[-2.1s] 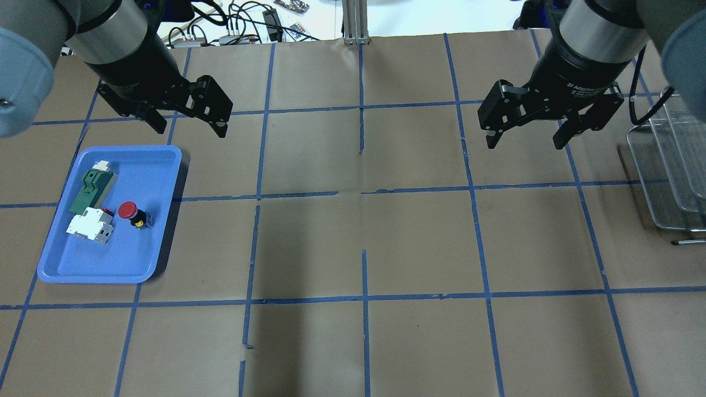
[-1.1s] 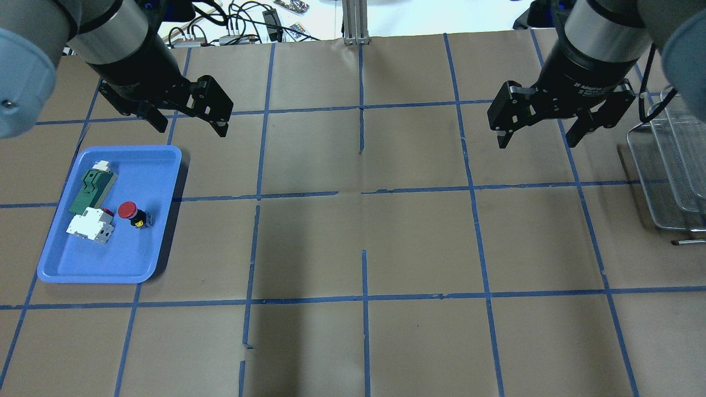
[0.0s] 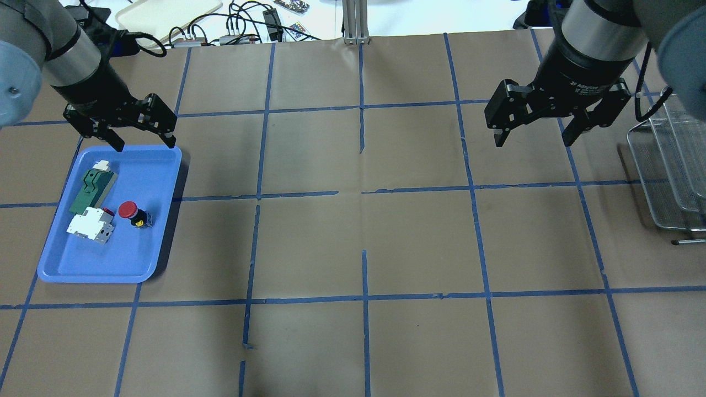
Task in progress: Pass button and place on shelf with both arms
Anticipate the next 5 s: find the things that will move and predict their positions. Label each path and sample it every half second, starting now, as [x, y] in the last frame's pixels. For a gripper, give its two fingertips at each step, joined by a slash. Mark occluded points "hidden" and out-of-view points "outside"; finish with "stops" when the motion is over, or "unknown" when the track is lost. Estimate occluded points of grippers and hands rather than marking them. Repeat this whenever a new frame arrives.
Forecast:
red push button: [134, 214] [134, 214] [134, 214] [134, 214] [134, 212] [134, 207] [172, 178] [280, 141] [382, 117] [421, 114] [436, 109]
robot's left gripper: [124, 157]/[168, 153] [116, 169]/[156, 165] [112, 209]/[150, 204] [114, 216]/[150, 212] [120, 215]/[146, 212] [126, 210]/[142, 209] [163, 181]/[179, 175] [277, 146]/[290, 130] [381, 125]/[391, 103] [420, 127]/[428, 103] [436, 118]/[442, 93]
robot's right gripper: [500, 143]/[563, 143] [496, 148]/[558, 148] [499, 152]/[560, 153] [511, 150]/[572, 154] [512, 147]/[572, 151] [512, 146]/[572, 149] [513, 130]/[573, 134] [516, 107]/[568, 131] [510, 63]/[539, 114] [509, 42]/[523, 98] [499, 53]/[510, 107]

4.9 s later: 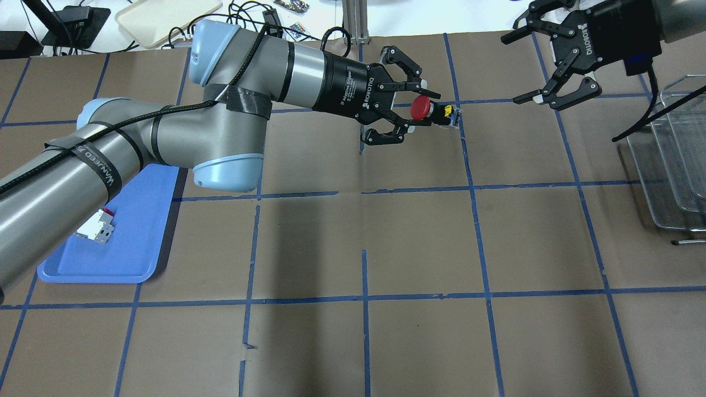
red push button: [435, 111] [443, 100] [448, 92] [448, 90] [448, 88] stops
robot's left gripper: [434, 120]/[440, 95] [442, 110]/[447, 84] [445, 103]/[450, 76] [445, 102]/[450, 75] [445, 101]/[450, 74] stops
robot's right gripper: [501, 49]/[512, 103] [494, 71]/[506, 124] [489, 69]/[502, 126] [484, 68]/[496, 126] [484, 57]/[492, 113] [473, 66]/[480, 120] [465, 75]/[473, 128] [462, 79]/[470, 132] [460, 75]/[467, 128] [458, 76]/[465, 129] [455, 79]/[462, 132]

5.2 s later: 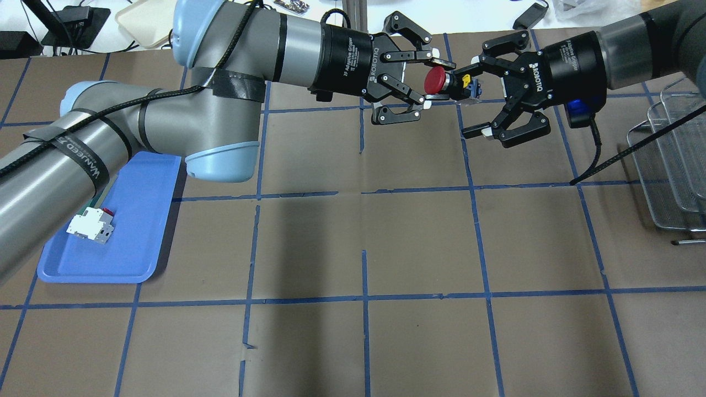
red push button: [451, 84] [452, 83] [452, 82] [452, 82] [451, 83] [451, 85] [452, 85] [452, 88] [451, 95] [450, 102] [459, 100]
robot's left gripper: [448, 97]/[452, 69] [448, 96]/[453, 68] [449, 95]/[453, 67] [449, 96]/[453, 68] [448, 98]/[453, 69] [448, 98]/[453, 69] [448, 98]/[453, 70] [449, 98]/[453, 69] [448, 105]/[453, 76] [445, 120]/[449, 91] [440, 127]/[447, 77]
robot's right gripper: [454, 79]/[462, 132] [455, 78]/[462, 132] [454, 80]/[461, 134] [453, 77]/[460, 132] [452, 78]/[460, 134] [450, 84]/[458, 140] [442, 88]/[450, 143] [439, 91]/[447, 142] [436, 94]/[444, 141] [434, 110]/[436, 125] [435, 115]/[435, 120]

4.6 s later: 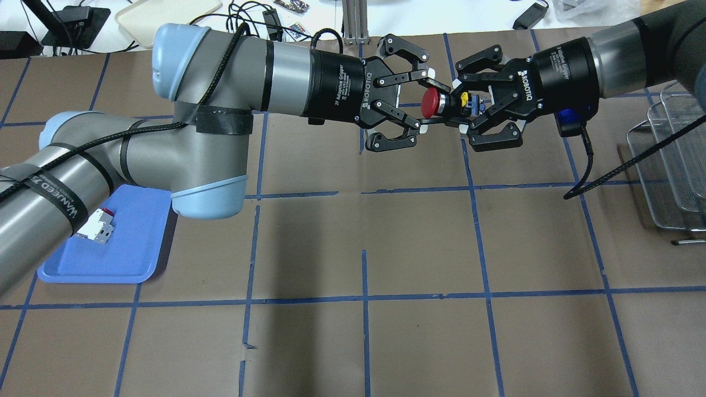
red push button: [450, 104] [462, 99] [475, 94] [497, 89] [559, 88] [616, 95] hidden hidden hidden [704, 139] [704, 139]
robot's left gripper: [445, 120]/[449, 91] [438, 128]/[445, 72] [429, 124]/[436, 56] [390, 82]/[391, 12] [362, 66]/[366, 3] [338, 96]/[359, 45] [280, 153]/[327, 131] [237, 154]/[288, 160] [194, 151]/[247, 159] [170, 148]/[225, 151] [174, 149]/[228, 150]
robot's right gripper: [434, 110]/[436, 125] [435, 116]/[435, 119] [437, 115]/[437, 117] [466, 104]/[466, 106] [532, 100]/[533, 102] [625, 111]/[626, 112] outside outside outside [702, 129]/outside [703, 131]/outside

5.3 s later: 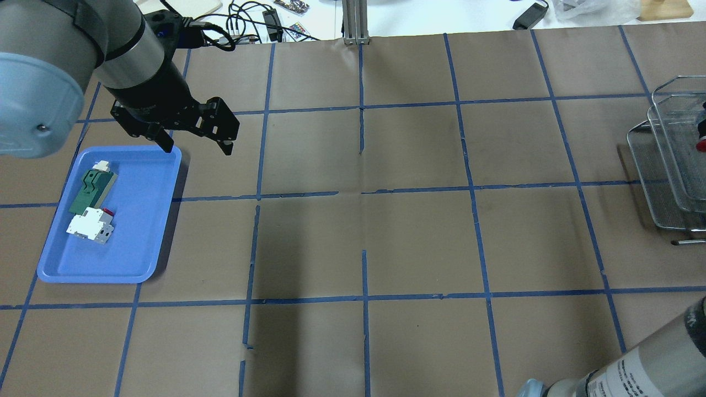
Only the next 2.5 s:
robot's right gripper: outside outside [613, 81]/[672, 76] [536, 126]/[595, 123] [504, 147]/[566, 144] [504, 149]/[566, 145]

